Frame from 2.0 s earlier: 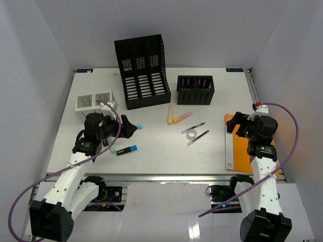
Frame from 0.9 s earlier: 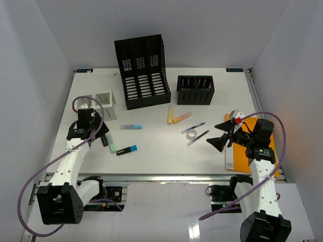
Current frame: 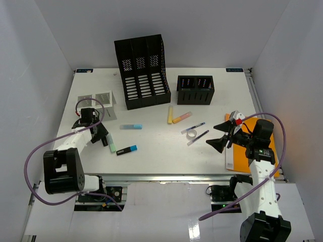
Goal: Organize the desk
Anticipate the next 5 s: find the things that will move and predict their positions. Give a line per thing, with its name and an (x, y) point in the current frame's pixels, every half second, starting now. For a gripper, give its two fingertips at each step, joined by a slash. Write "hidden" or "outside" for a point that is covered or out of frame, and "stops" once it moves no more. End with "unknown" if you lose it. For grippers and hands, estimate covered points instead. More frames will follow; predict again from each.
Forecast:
black highlighter with green cap: (103, 137) (103, 137) (103, 137) (102, 138) (101, 137) (106, 131) (137, 126) (164, 127) (179, 127) (185, 125) (186, 123)
robot's left gripper: (98, 139)/(105, 134) (99, 139)/(106, 134) (99, 139)/(105, 135) (99, 140)/(105, 136) (99, 138)/(103, 136) (104, 132)/(108, 130) (138, 126)/(142, 125) (165, 128)/(168, 128) (179, 126)/(183, 127) (184, 122)/(188, 124) (185, 121)/(190, 122)
robot's right gripper: (206, 140)/(213, 127) (206, 140)/(213, 127) (206, 140)/(213, 127) (206, 140)/(213, 127) (206, 140)/(213, 127) (206, 141)/(213, 127) (206, 137)/(211, 123) (186, 121)/(193, 114) (184, 111)/(192, 110) (184, 114)/(189, 114) (185, 114)/(186, 114)

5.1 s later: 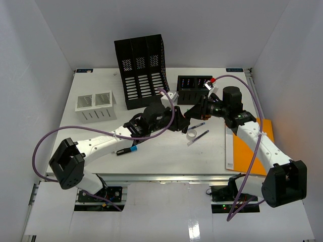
black highlighter with green cap: (187, 123) (177, 109) (145, 99) (116, 97) (105, 96) (107, 98) (107, 102) (108, 104) stops
robot's left gripper: (185, 121)/(190, 122) (164, 119)/(178, 124) (130, 126)/(144, 127) (120, 136)/(134, 133) (108, 136)/(123, 131) (106, 138)/(120, 132) (112, 141)/(126, 137) (118, 140)/(132, 140) (132, 139)/(148, 143) (134, 140)/(149, 145) (134, 142)/(150, 147)
robot's right gripper: (184, 114)/(185, 114) (178, 103)/(179, 102) (132, 100)/(132, 98) (109, 94)/(110, 91) (101, 92)/(102, 89) (102, 94)/(104, 92) (104, 108)/(109, 95) (148, 105)/(148, 89) (177, 141)/(177, 128) (187, 146)/(187, 133) (190, 145)/(190, 133)

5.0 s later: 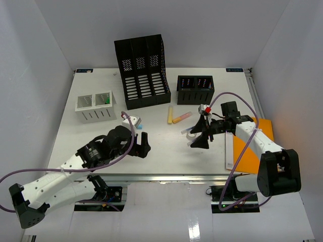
robot's left gripper: (134, 142)/(150, 147) (133, 141)/(149, 147) (130, 137)/(145, 145) (128, 132)/(142, 138) (125, 140)/(138, 146) (128, 145)/(140, 151) (127, 145)/(139, 151) stops

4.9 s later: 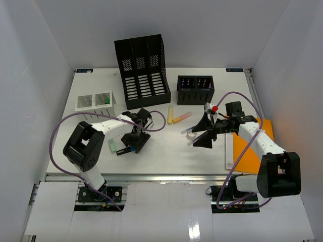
black highlighter with blue cap: (127, 150) (128, 151) (130, 150) (129, 134) (119, 102) (103, 88) (101, 94) (104, 105) (104, 107) stops
robot's left gripper: (127, 146)/(136, 152) (129, 145)/(136, 150) (133, 141)/(137, 143) (136, 125)/(141, 127) (115, 92)/(120, 92) (94, 80)/(99, 78) (94, 86)/(99, 85) (94, 91)/(104, 88) (105, 99)/(118, 99) (113, 116)/(125, 118) (113, 119)/(125, 123)
robot's right gripper: (192, 144)/(191, 131) (192, 144)/(192, 131) (193, 144)/(192, 131) (193, 144)/(192, 131) (193, 144)/(192, 132) (193, 145)/(192, 132) (193, 145)/(192, 132) (195, 143)/(194, 131) (191, 129)/(194, 118) (188, 130)/(185, 116) (186, 126)/(181, 112)

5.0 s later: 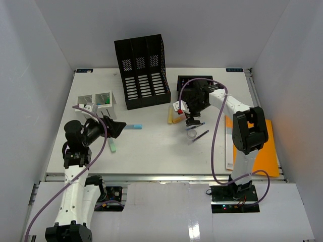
orange highlighter: (182, 117) (182, 117) (182, 117) (183, 118) (184, 120) (180, 121) (172, 123) (171, 122) (169, 121) (151, 117) (99, 97)
robot's left gripper: (113, 119)/(125, 123) (110, 119)/(123, 122) (110, 119)/(123, 122) (110, 119)/(123, 122) (118, 124)/(128, 123) (136, 122)/(141, 118) (158, 118)/(165, 112) (162, 118)/(168, 113) (164, 115)/(166, 113) (151, 114)/(153, 112) (89, 88)/(92, 86)
robot's right gripper: (186, 126)/(181, 112) (182, 122)/(178, 111) (183, 123)/(179, 115) (183, 123)/(180, 116) (182, 123)/(181, 120) (182, 117)/(181, 113) (168, 124)/(169, 120) (166, 122)/(167, 119) (166, 121)/(167, 118) (170, 129)/(171, 115) (186, 132)/(187, 118)

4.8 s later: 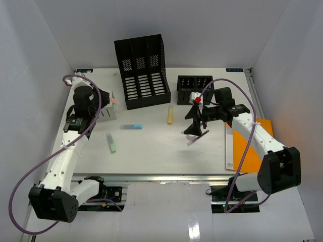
orange highlighter: (107, 98) (83, 94) (84, 99) (86, 107) stops
yellow highlighter: (170, 114) (170, 114) (170, 114) (170, 114) (170, 114) (170, 114) (170, 114) (171, 114) (172, 120) (167, 123) (165, 126)
robot's left gripper: (103, 95)/(106, 93) (74, 91)/(77, 89) (75, 94)/(79, 91) (75, 94)/(89, 86) (107, 112)/(118, 109) (115, 124)/(125, 124) (115, 124)/(125, 125) (116, 125)/(126, 126) (123, 128)/(130, 125) (146, 129)/(153, 122) (156, 123)/(160, 118)
robot's right gripper: (183, 132)/(185, 118) (187, 133)/(187, 119) (187, 133)/(188, 118) (189, 132)/(191, 119) (185, 127)/(192, 116) (162, 113)/(175, 106) (166, 116)/(176, 112) (169, 119)/(174, 117) (171, 124)/(174, 123) (166, 127)/(168, 124) (164, 130)/(166, 127)

